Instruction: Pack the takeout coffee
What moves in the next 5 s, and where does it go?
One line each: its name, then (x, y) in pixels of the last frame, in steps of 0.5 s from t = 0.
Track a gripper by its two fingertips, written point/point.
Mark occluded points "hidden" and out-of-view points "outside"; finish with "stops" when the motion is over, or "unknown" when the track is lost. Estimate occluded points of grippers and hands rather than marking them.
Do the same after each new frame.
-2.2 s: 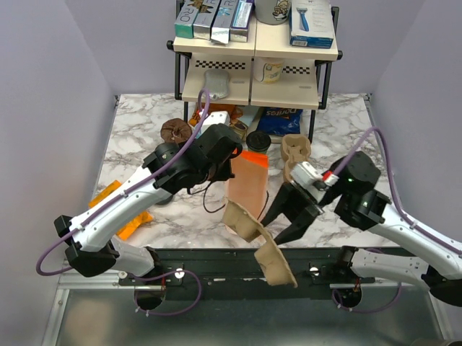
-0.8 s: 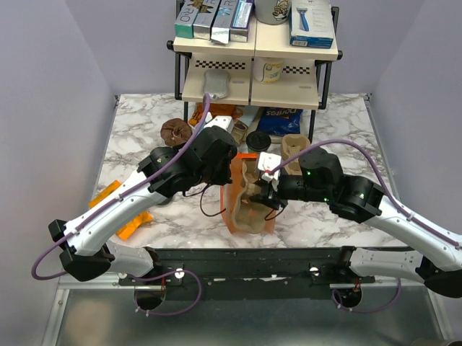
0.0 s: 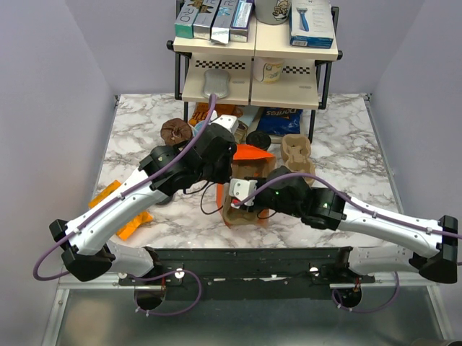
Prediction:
brown cardboard cup carrier: (248, 192) (250, 192) (248, 193) (248, 196) (243, 197) (241, 198) (240, 201) (240, 203) (236, 202) (235, 199) (235, 195)
orange paper bag: (245, 187) (246, 186) (247, 188) (246, 187) (239, 187) (234, 187) (231, 188) (239, 192) (237, 195) (236, 192) (235, 186)
robot's left gripper: (232, 173)/(232, 173) (234, 171)/(234, 171) (235, 177)/(235, 177) (235, 176)/(235, 176) (234, 177)/(234, 177) (233, 180)/(233, 180) (229, 180)/(229, 180) (228, 180)/(228, 180) (228, 186)/(228, 186) (218, 180)/(218, 180) (216, 177)/(216, 177)
robot's right gripper: (243, 191)/(245, 180) (246, 183)/(250, 173) (249, 178)/(256, 170) (245, 189)/(249, 180) (237, 196)/(238, 186) (230, 193)/(231, 183) (228, 195)/(231, 179) (232, 202)/(241, 172) (253, 194)/(267, 161) (262, 191)/(282, 177) (249, 213)/(271, 202)

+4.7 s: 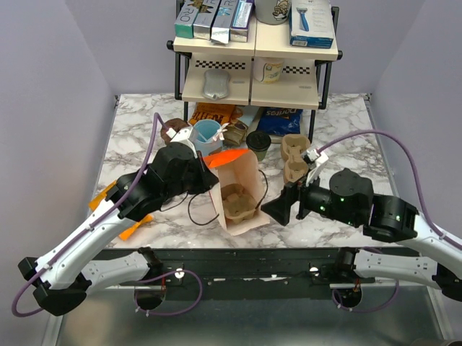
brown cardboard cup carrier: (235, 197) (235, 194) (235, 190) (250, 193) (250, 193) (253, 192) (258, 190) (257, 186) (256, 182) (259, 183) (261, 185)
orange paper bag: (235, 190) (235, 183) (235, 182) (242, 197) (241, 196) (245, 194) (253, 190) (253, 186) (253, 184) (255, 186) (256, 188)
robot's left gripper: (217, 179)/(217, 179) (217, 177)/(217, 177) (207, 181)/(225, 182) (185, 175)/(209, 183) (198, 183)/(222, 188) (215, 191)/(215, 191) (216, 183)/(216, 183) (218, 184)/(218, 184) (220, 187)/(220, 187) (223, 192)/(223, 192) (225, 193)/(225, 193)
robot's right gripper: (261, 206)/(279, 193) (254, 205)/(274, 198) (268, 190)/(268, 190) (276, 183)/(276, 183) (273, 181)/(273, 181) (268, 186)/(277, 179) (280, 186)/(301, 172) (258, 204)/(276, 196) (264, 196)/(282, 194) (265, 187)/(282, 185) (266, 184)/(281, 183)

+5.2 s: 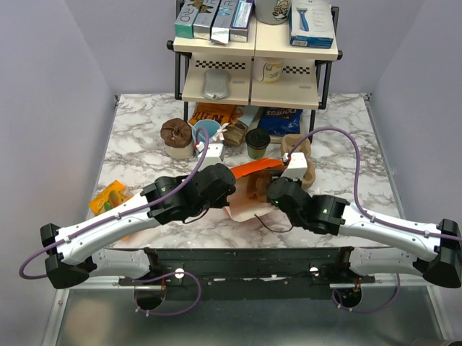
brown cardboard cup carrier: (262, 185) (263, 187) (256, 189) (253, 189) (252, 188) (249, 184) (249, 184) (243, 207) (238, 216) (243, 209) (245, 207)
orange paper bag: (256, 189) (261, 190) (258, 190) (258, 190) (259, 190) (255, 187) (254, 186) (245, 203) (240, 210) (241, 201) (245, 199)
robot's left gripper: (227, 194)/(227, 194) (227, 194)/(227, 194) (228, 194)/(228, 194) (228, 194)/(228, 194) (228, 194)/(228, 194) (226, 190)/(226, 190) (221, 187)/(221, 187) (222, 178)/(222, 178) (221, 172)/(221, 172) (220, 168)/(224, 167) (206, 158)/(230, 154)
robot's right gripper: (269, 184)/(280, 184) (280, 184)/(281, 184) (263, 185)/(264, 185) (260, 187)/(261, 187) (255, 185)/(274, 185) (258, 178)/(280, 175) (268, 180)/(288, 170) (279, 175)/(300, 166) (262, 183)/(283, 167) (245, 192)/(264, 171) (256, 191)/(265, 183)

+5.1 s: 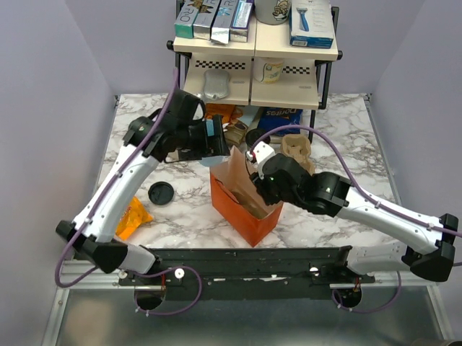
brown cardboard cup carrier: (245, 207) (249, 187) (253, 194) (250, 189) (251, 192) (246, 192) (239, 186) (242, 185) (239, 187) (238, 191) (238, 194)
orange paper bag: (245, 198) (247, 174) (252, 180) (249, 174) (250, 179) (247, 177) (246, 170) (244, 169) (242, 171) (239, 174) (239, 178)
robot's left gripper: (204, 157)/(228, 153) (172, 169)/(196, 163) (165, 172)/(189, 165) (166, 177)/(189, 169) (166, 180)/(189, 172) (167, 180)/(189, 172) (167, 181)/(190, 174) (166, 182)/(188, 175) (161, 186)/(184, 178) (161, 188)/(183, 180) (157, 191)/(180, 182)
robot's right gripper: (258, 190)/(265, 184) (270, 166)/(270, 166) (265, 173)/(265, 173) (270, 166)/(270, 166) (268, 169)/(268, 169) (272, 167)/(272, 167) (273, 158)/(273, 158) (265, 170)/(265, 170) (265, 159)/(265, 159) (257, 175)/(257, 175) (261, 163)/(261, 163)

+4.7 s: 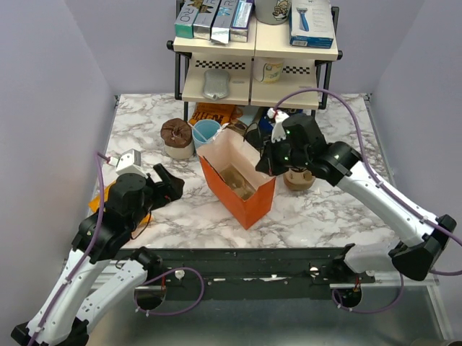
brown cardboard cup carrier: (240, 193) (237, 195) (245, 202) (247, 201) (245, 200) (242, 199) (218, 192) (185, 198) (200, 203) (206, 205) (199, 211)
orange paper bag: (238, 177) (240, 179) (245, 186) (250, 184) (247, 184) (244, 184) (218, 177) (187, 183) (199, 189) (204, 191) (202, 196)
robot's left gripper: (160, 189)/(182, 181) (156, 191)/(179, 183) (157, 193)/(180, 184) (166, 192)/(188, 185) (219, 183)/(239, 182) (225, 186)/(250, 185) (207, 178)/(207, 178) (180, 187)/(180, 187) (187, 186)/(187, 186) (187, 189)/(187, 189) (170, 190)/(193, 185)
robot's right gripper: (257, 168)/(257, 168) (261, 169)/(261, 169) (264, 174)/(264, 174) (265, 171)/(285, 167) (296, 161)/(322, 161) (305, 162)/(333, 164) (303, 164)/(331, 165) (289, 167)/(316, 166) (273, 159)/(298, 158) (263, 138)/(286, 139) (264, 136)/(279, 138)

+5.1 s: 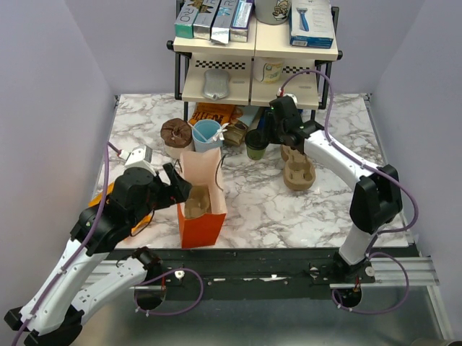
brown cardboard cup carrier: (198, 213) (178, 210) (178, 211) (180, 212) (188, 210) (194, 209) (194, 210) (188, 216) (211, 211) (220, 203) (225, 200)
orange paper bag: (201, 197) (185, 203) (182, 202) (181, 201) (189, 197) (196, 196) (199, 201) (191, 205) (211, 196) (221, 187) (225, 184)
green coffee cup with black lid: (257, 144) (256, 144) (256, 143) (256, 144) (256, 144) (258, 147) (261, 157) (268, 169) (269, 172) stops
robot's left gripper: (166, 190)/(190, 184) (158, 187)/(182, 181) (159, 186)/(180, 181) (159, 187)/(172, 184) (170, 185)/(170, 185) (174, 183)/(189, 179) (169, 183)/(192, 177) (180, 182)/(183, 181) (199, 166)/(199, 166) (201, 160)/(201, 160) (206, 160)/(206, 160)
robot's right gripper: (263, 136)/(277, 137) (262, 138)/(274, 139) (263, 137)/(273, 138) (265, 136)/(269, 137) (266, 137)/(268, 137) (267, 138)/(269, 139) (271, 148)/(273, 149) (279, 160)/(281, 160) (281, 163)/(283, 163) stops

